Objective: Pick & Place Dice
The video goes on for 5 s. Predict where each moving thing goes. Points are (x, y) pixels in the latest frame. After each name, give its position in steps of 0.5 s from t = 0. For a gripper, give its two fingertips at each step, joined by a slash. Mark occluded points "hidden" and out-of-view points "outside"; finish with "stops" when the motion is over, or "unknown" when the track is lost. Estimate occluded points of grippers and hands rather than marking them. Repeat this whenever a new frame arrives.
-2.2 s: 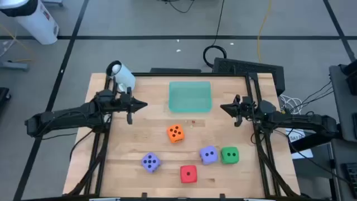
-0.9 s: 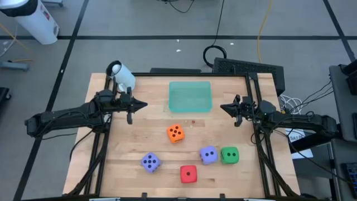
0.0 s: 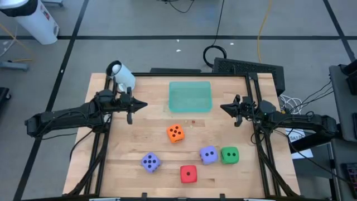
robot's left gripper: (148, 104)/(148, 104) (148, 104)/(148, 104) (148, 104)/(148, 104) (148, 104)/(148, 104) (148, 104)/(148, 104) (148, 103)/(148, 104) (147, 101)/(147, 102) (145, 96)/(145, 96) (144, 92)/(144, 93) (146, 96)/(146, 96) (146, 95)/(147, 96)

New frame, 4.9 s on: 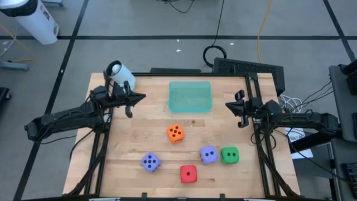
robot's left gripper: (146, 94)/(146, 95) (147, 97)/(147, 98) (141, 96)/(141, 97) (137, 96)/(138, 97) stops
robot's right gripper: (225, 106)/(225, 106) (224, 107)/(224, 107) (222, 107)/(222, 107) (222, 108)/(222, 108) (221, 107)/(221, 107) (220, 106)/(220, 106) (209, 111)/(209, 111) (210, 112)/(210, 111) (220, 139)/(221, 127) (227, 155)/(228, 140) (230, 161)/(230, 145)

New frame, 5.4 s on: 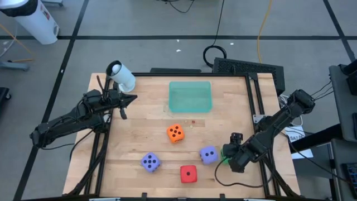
green die: (229, 156) (229, 156) (229, 155) (229, 154) (227, 157) (227, 156) (227, 156) hidden (221, 146) (215, 132) (203, 105)
robot's right gripper: (230, 162)/(230, 146) (231, 163)/(230, 147) (232, 163)/(230, 147) (232, 164)/(230, 148) (230, 167)/(227, 151) (231, 165)/(225, 149) (230, 163)/(224, 148) (227, 161)/(225, 146) (220, 157)/(220, 143) (208, 139)/(208, 123) (196, 105)/(198, 91)

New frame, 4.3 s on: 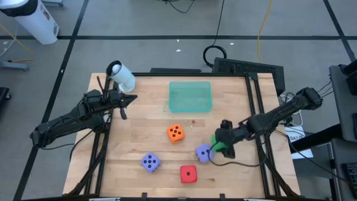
green die: (220, 143) (208, 116) (200, 94) (200, 97) (199, 100) (199, 100) (199, 100) (199, 100) (200, 100) stops
robot's left gripper: (138, 96)/(138, 96) (138, 96)/(138, 96) (138, 96)/(138, 96) (138, 96)/(138, 96) (138, 96)/(138, 96) (138, 96)/(138, 96) (145, 95)/(145, 95) stops
robot's right gripper: (216, 150)/(215, 135) (200, 118)/(202, 102) (195, 98)/(198, 85) (201, 103)/(200, 90) (199, 104)/(198, 91) (194, 94)/(197, 81) (196, 90)/(196, 90) (199, 93)/(199, 93) (200, 99)/(200, 99) (207, 98)/(207, 98) (218, 93)/(218, 93)

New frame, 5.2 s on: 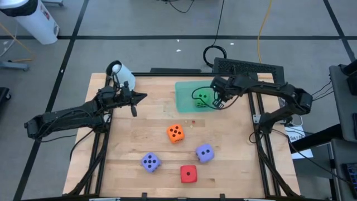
robot's right gripper: (223, 97)/(223, 97) (218, 102)/(218, 102) (213, 103)/(213, 103) (216, 102)/(217, 102) (209, 139)/(207, 128) (207, 156)/(201, 141) (208, 159)/(202, 144) (206, 158)/(200, 144) (204, 155)/(199, 139) (204, 156)/(200, 141) (204, 157)/(199, 142)

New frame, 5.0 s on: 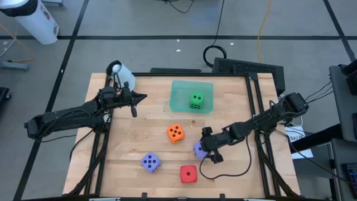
purple die: (202, 150) (197, 139) (191, 126) (185, 112) (178, 99) (180, 99) stops
robot's right gripper: (204, 157)/(199, 142) (198, 143)/(196, 129) (182, 103)/(185, 91) (175, 102)/(178, 91) (178, 104)/(180, 93) (178, 105)/(180, 93) (177, 105)/(178, 92) (188, 102)/(189, 93) (205, 105)/(205, 104) (202, 108)/(202, 108) (198, 115)/(198, 115)

